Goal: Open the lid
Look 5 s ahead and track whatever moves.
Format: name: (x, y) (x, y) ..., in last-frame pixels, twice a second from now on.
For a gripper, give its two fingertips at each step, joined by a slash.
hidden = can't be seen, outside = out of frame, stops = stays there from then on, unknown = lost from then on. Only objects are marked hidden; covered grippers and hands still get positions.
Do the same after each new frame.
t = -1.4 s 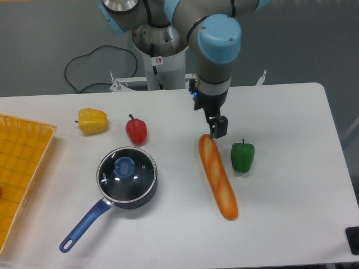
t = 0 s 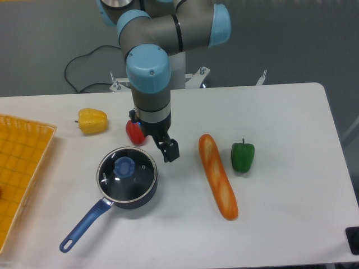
gripper: (167, 160)/(148, 136) (164, 156)/(137, 139) (156, 153)/(126, 142) (152, 150)/(120, 145) (138, 152)/(106, 150) (139, 158)/(106, 155) (142, 164)/(110, 161) (142, 165)/(110, 163) (141, 166)/(110, 164) (139, 166)/(108, 164) (139, 168)/(107, 165)

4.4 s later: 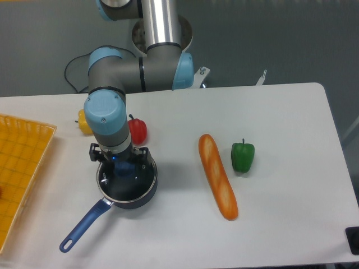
gripper: (140, 166)/(108, 164) (138, 168)/(107, 165) (138, 168)/(107, 165) (139, 168)/(108, 165) (138, 168)/(109, 166) (137, 169)/(111, 166) (134, 169)/(114, 167) (134, 169)/(114, 167) (134, 169)/(115, 167) (132, 171)/(114, 167) (139, 171)/(121, 165)

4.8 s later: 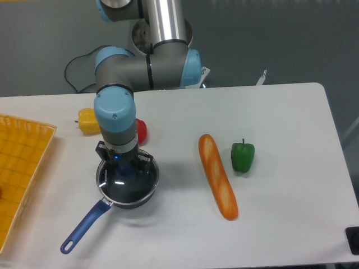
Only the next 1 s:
glass lid with blue knob: (127, 177) (142, 177) (162, 175)
gripper: (137, 172)/(119, 166) (151, 172)/(134, 164) (170, 174)/(155, 164)

